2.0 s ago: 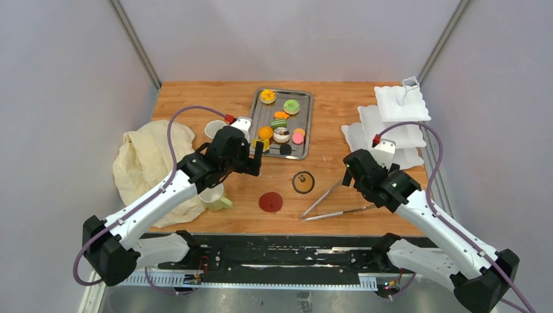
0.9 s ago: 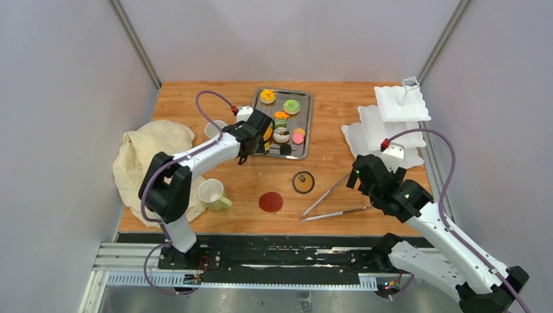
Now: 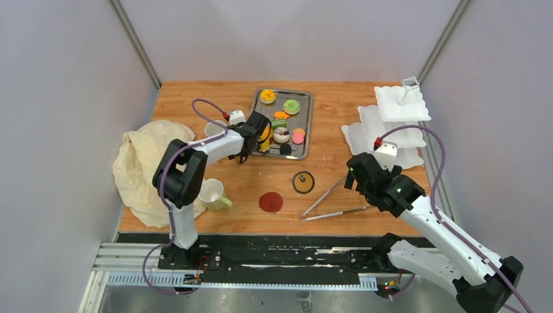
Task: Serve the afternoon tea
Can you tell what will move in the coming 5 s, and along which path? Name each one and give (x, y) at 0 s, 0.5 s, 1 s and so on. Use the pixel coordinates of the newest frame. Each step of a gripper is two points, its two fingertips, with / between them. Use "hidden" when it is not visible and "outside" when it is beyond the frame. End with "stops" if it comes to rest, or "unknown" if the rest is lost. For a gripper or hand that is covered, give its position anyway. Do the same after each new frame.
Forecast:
metal serving tongs: (330, 205) (330, 205) (330, 205) (330, 205) (330, 205) (328, 210) (327, 209) (335, 197) (342, 195) (346, 194) (348, 193)
robot's left gripper: (231, 153)/(248, 147) (231, 153)/(247, 146) (230, 160)/(245, 152) (224, 158)/(244, 150) (230, 157)/(255, 152) (236, 153)/(262, 152) (236, 141)/(262, 143) (237, 143)/(263, 146) (238, 146)/(264, 149) (240, 149)/(265, 153) (242, 151)/(267, 154)
robot's right gripper: (354, 179)/(380, 185) (353, 179)/(379, 185) (351, 180)/(377, 186) (347, 193)/(371, 203) (339, 209)/(357, 222) (342, 211)/(344, 212) (339, 203)/(340, 203) (344, 190)/(345, 189) (354, 187)/(354, 187) (351, 183)/(363, 181) (347, 194)/(367, 194)

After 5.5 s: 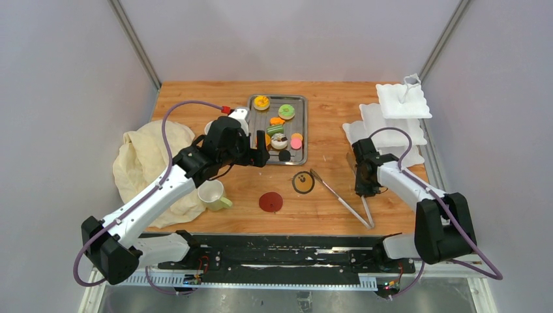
metal serving tongs: (351, 192) (348, 189) (346, 189) (346, 189) (346, 189) (344, 189) (343, 189) (340, 188) (340, 187) (335, 177) (337, 180)
robot's right gripper: (362, 195)/(365, 195) (358, 191)/(361, 192) (350, 180)/(364, 184) (338, 192)/(361, 194) (335, 193)/(358, 194) (333, 193)/(355, 194) (331, 195)/(353, 194) (330, 195)/(352, 193) (328, 193)/(351, 192) (328, 185)/(344, 186) (334, 191)/(337, 191)

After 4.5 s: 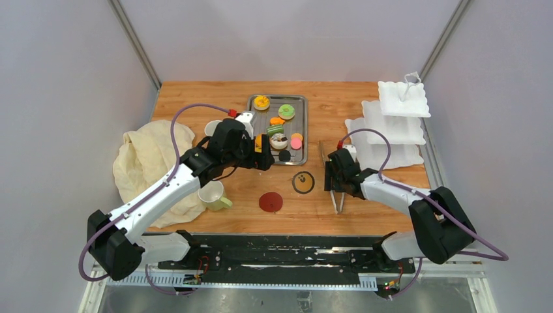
metal serving tongs: (335, 177) (337, 180) (337, 183) (333, 180) (329, 177) (325, 172) (321, 164) (317, 158) (315, 156) (311, 155) (308, 151)
robot's left gripper: (250, 156)/(274, 160) (250, 157)/(273, 161) (248, 156)/(272, 160) (246, 157)/(270, 162) (245, 157)/(269, 162) (245, 157)/(269, 162) (235, 152)/(260, 155) (225, 149)/(251, 150) stops
robot's right gripper: (328, 185)/(344, 186) (334, 191)/(337, 191) (334, 189)/(337, 189) (324, 181)/(336, 180) (322, 179)/(339, 179) (328, 178)/(332, 178) (324, 163)/(327, 162) (316, 164)/(322, 161) (313, 165)/(321, 162) (308, 162)/(318, 157) (307, 158)/(314, 155)

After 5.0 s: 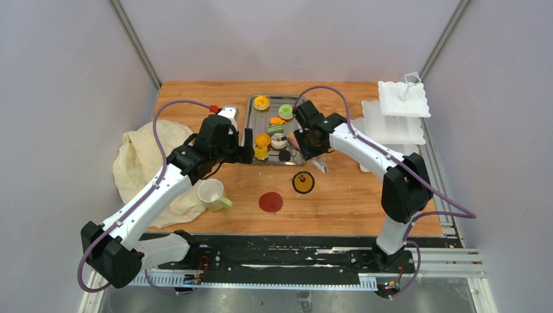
metal serving tongs: (308, 151) (311, 149) (330, 139) (371, 118) (384, 119) (389, 119) (388, 120) (384, 121) (379, 120) (376, 119) (373, 116)
white three-tier stand: (390, 125) (390, 125) (390, 125) (390, 125) (390, 125) (390, 125) (386, 125) (375, 123) (367, 122) stops
pink macaron: (296, 142) (298, 137) (316, 122) (360, 92) (373, 92) (378, 92) (377, 92) (372, 93) (366, 93) (362, 92) (362, 90)
robot's left gripper: (228, 150)/(253, 152) (231, 148)/(257, 151) (249, 132)/(273, 133) (291, 135)/(309, 131) (347, 144)/(360, 138) (366, 140)/(374, 133) (371, 142)/(372, 141) (357, 141)/(357, 141) (345, 138)/(346, 138) (339, 135)/(350, 129) (311, 140)/(325, 139)
robot's right gripper: (307, 158)/(314, 155) (308, 154)/(316, 151) (322, 146)/(331, 143) (369, 123)/(380, 122) (383, 123)/(395, 123) (384, 124)/(396, 124) (384, 124)/(396, 124) (382, 125)/(393, 125) (376, 126)/(388, 125) (372, 124)/(383, 123) (369, 120)/(380, 120)

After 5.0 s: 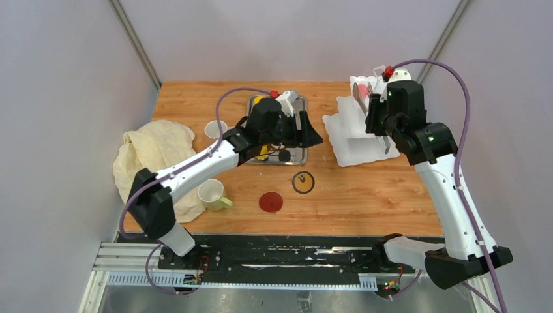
metal serving tongs: (373, 116) (370, 114) (370, 113) (357, 125) (340, 140) (320, 155) (313, 156) (308, 151) (307, 146) (314, 132) (348, 118)
round orange biscuit: hidden (293, 137) (293, 137) (293, 137) (293, 137) (293, 137) (293, 137) (293, 136) (295, 133) (298, 113) (329, 89)
robot's left gripper: (308, 140)/(322, 140) (287, 147)/(303, 150) (281, 148)/(297, 152) (279, 149)/(295, 152) (257, 141)/(274, 143) (229, 137)/(248, 136) stops
robot's right gripper: (369, 120)/(379, 120) (367, 115)/(377, 116) (364, 116)/(377, 117) (368, 118)/(378, 119) (351, 136)/(354, 135) (319, 159)/(323, 158) (310, 159)/(318, 157) (306, 155)/(315, 152) (305, 150)/(313, 147) (311, 137)/(320, 134) (344, 124)/(355, 122)

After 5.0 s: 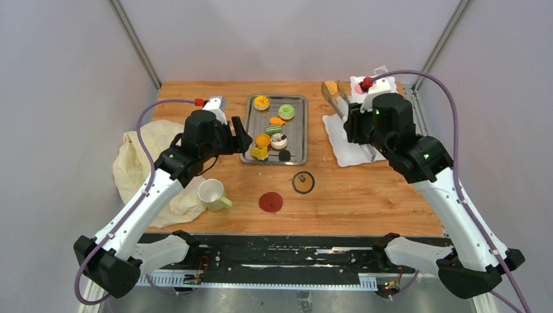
metal serving tongs: (350, 117) (368, 123) (379, 129) (379, 129) (368, 130) (332, 144) (312, 151) (304, 147) (301, 144) (304, 143) (316, 133)
round orange biscuit: (331, 87) (354, 94) (366, 99) (365, 100) (365, 100) (365, 100) (365, 100) (365, 100) (365, 100) (365, 100) hidden
white chocolate-drizzled donut: (279, 141) (279, 141) (279, 141) (279, 141) (279, 141) (279, 141) (279, 141) (279, 141) (280, 140) (283, 138) (289, 122)
robot's right gripper: (346, 124)/(357, 122) (372, 128)/(383, 127) (374, 133)/(386, 132) (374, 133)/(386, 132) (366, 134)/(373, 132) (320, 156)/(325, 154) (310, 156)/(315, 155) (302, 150)/(310, 148) (300, 150)/(306, 149) (305, 147)/(311, 146) (313, 139)/(319, 138)

